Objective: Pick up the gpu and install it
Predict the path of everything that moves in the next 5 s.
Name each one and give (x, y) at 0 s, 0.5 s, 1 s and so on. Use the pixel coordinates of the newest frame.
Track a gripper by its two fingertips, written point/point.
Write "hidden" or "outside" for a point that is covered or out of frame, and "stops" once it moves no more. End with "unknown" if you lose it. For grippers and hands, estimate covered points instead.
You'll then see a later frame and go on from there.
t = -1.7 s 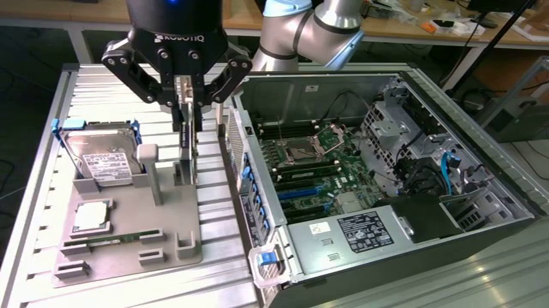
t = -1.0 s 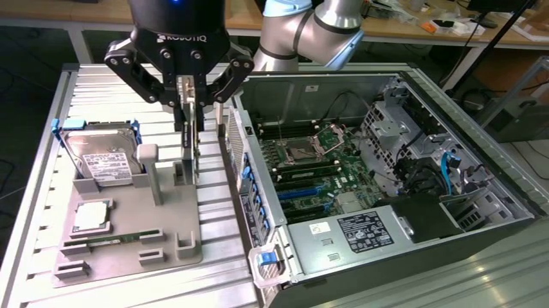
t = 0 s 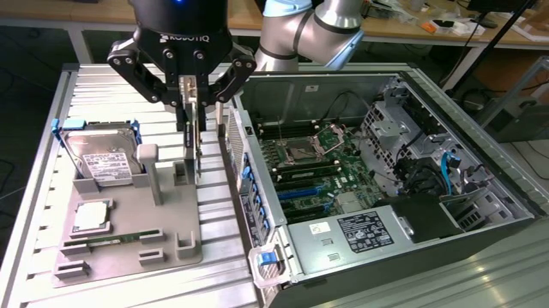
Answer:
graphics card: (191, 135) (192, 135) (194, 134) (195, 134) (197, 134) (199, 134) (201, 134) (204, 134) (207, 133) stops
gripper: (199, 125)/(184, 125) (201, 125)/(185, 125) (202, 125)/(187, 125) (203, 125)/(188, 125) (204, 125)/(189, 125) (206, 125)/(191, 125) (208, 124)/(193, 125) (211, 124)/(196, 124) (213, 124)/(198, 124) stops

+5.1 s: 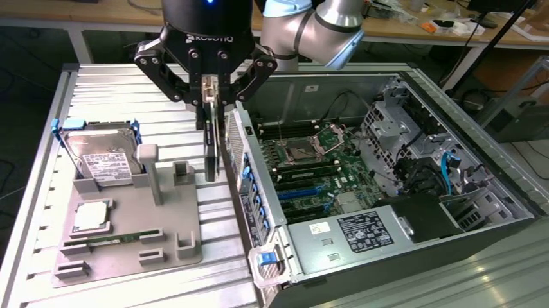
graphics card: (211, 133) (213, 133) (215, 133) (216, 133) (218, 133) (219, 133) (220, 133) (222, 132) (223, 132) stops
gripper: (217, 124)/(203, 124) (219, 124)/(205, 124) (221, 123)/(206, 124) (222, 123)/(208, 124) (224, 123)/(209, 124) (225, 123)/(210, 123) (226, 123)/(211, 123) (227, 123)/(213, 123) (228, 123)/(214, 123) stops

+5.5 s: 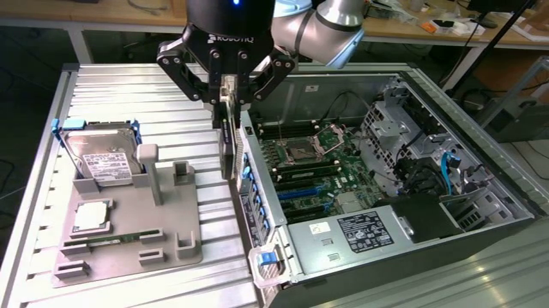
graphics card: (228, 132) (230, 132) (231, 132) (232, 132) (235, 132) (237, 131) (240, 131) (242, 131) (245, 131) (247, 130) (250, 130)
gripper: (233, 123)/(219, 123) (234, 122)/(220, 123) (236, 122)/(222, 123) (237, 122)/(223, 122) (239, 122)/(225, 122) (241, 122)/(227, 122) (243, 122)/(230, 122) (246, 122)/(232, 122) (249, 121)/(235, 122) (252, 121)/(238, 121) (255, 121)/(241, 121)

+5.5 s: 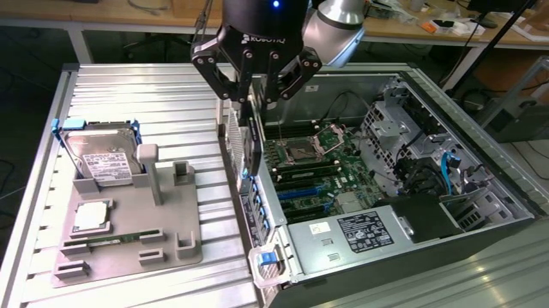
graphics card: (252, 130) (255, 130) (258, 129) (260, 129) (263, 129) (266, 129) (269, 129) (272, 128) stops
gripper: (257, 121)/(244, 121) (260, 121)/(246, 121) (262, 120)/(248, 121) (265, 120)/(252, 120) (268, 120)/(255, 120) (271, 120)/(258, 120) (274, 119)/(261, 120) (277, 119)/(264, 119) (279, 119)/(266, 119) stops

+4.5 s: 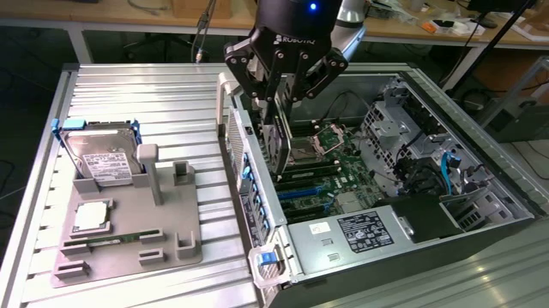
graphics card: (275, 128) (276, 128) (276, 128) (278, 128) (282, 128) (285, 127) (289, 127) (292, 127) (294, 127) (297, 127) (300, 127)
gripper: (281, 119)/(268, 119) (281, 119)/(268, 119) (282, 119)/(269, 119) (283, 119)/(270, 119) (286, 119)/(273, 119) (290, 118)/(277, 118) (292, 118)/(280, 118) (295, 118)/(282, 118) (297, 118)/(285, 118) (300, 117)/(288, 118) (303, 117)/(290, 117)

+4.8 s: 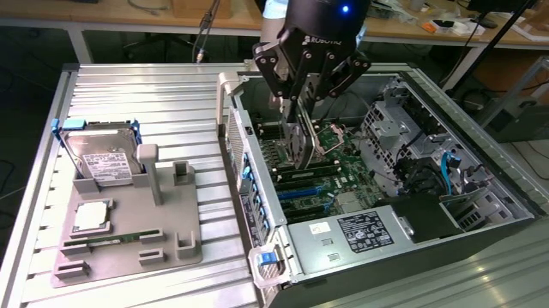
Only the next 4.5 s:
graphics card: (298, 127) (302, 127) (305, 126) (309, 126) (312, 126) (316, 125) (318, 125) (330, 124) (339, 123) (346, 122)
gripper: (301, 117)/(289, 118) (305, 117)/(292, 117) (307, 117)/(295, 117) (311, 117)/(299, 117) (315, 116)/(303, 117) (319, 116)/(307, 116) (321, 116)/(309, 116) (324, 116)/(312, 116) (343, 114)/(332, 114) (351, 114)/(340, 114)

